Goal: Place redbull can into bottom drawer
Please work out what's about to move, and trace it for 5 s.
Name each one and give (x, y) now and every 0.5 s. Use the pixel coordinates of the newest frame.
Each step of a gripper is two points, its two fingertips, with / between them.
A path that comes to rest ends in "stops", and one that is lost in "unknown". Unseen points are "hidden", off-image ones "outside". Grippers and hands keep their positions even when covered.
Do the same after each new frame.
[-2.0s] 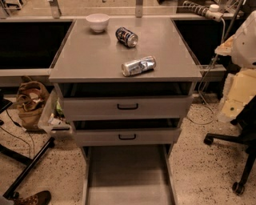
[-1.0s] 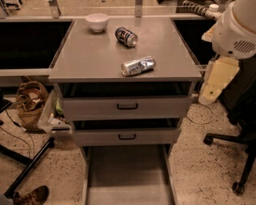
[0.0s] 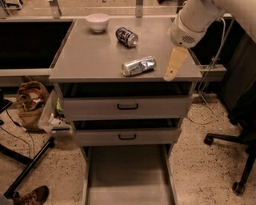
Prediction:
silver Red Bull can: (139, 66) (139, 66) (139, 66) (139, 66) (139, 66) (139, 66) (139, 66) (136, 60) (140, 52) (144, 45) (141, 59)
robot gripper with yellow fingers: (168, 80)/(168, 64) (164, 78)/(163, 62) (160, 76)/(159, 60) (156, 75)/(155, 58) (153, 76)/(152, 57) (149, 75)/(148, 56) (147, 74)/(146, 56) (147, 67)/(146, 54) (152, 62)/(152, 50) (156, 57)/(157, 45) (153, 71)/(154, 59)

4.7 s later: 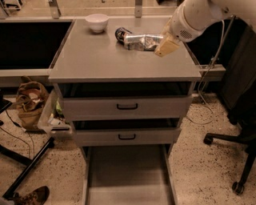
silver Red Bull can: (146, 42) (139, 67) (133, 91) (133, 97) (135, 117) (134, 154) (133, 177) (132, 184) (133, 180) (135, 166) (131, 167)
robot gripper with yellow fingers: (158, 55)/(158, 44) (151, 79)/(152, 66) (144, 102)/(146, 89) (143, 109)/(145, 95) (143, 129)/(145, 114) (141, 165)/(144, 151) (141, 188)/(144, 174) (141, 196)/(144, 182) (142, 192)/(144, 179) (142, 177)/(145, 165) (136, 177)/(140, 166)

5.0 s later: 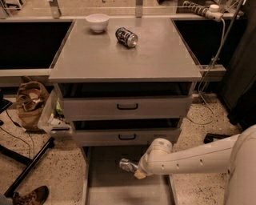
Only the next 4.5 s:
silver Red Bull can: (131, 167) (126, 175) (123, 179) (123, 181) (122, 183) (120, 185) (119, 187) (120, 186) (121, 185) (120, 188)
robot gripper with yellow fingers: (136, 177)/(140, 166) (131, 185)/(135, 174) (128, 189)/(133, 178) (127, 191)/(131, 181) (125, 193)/(129, 183) (124, 195)/(129, 185) (123, 197)/(128, 187) (123, 197)/(128, 187) (124, 195)/(130, 186) (121, 200)/(128, 184)

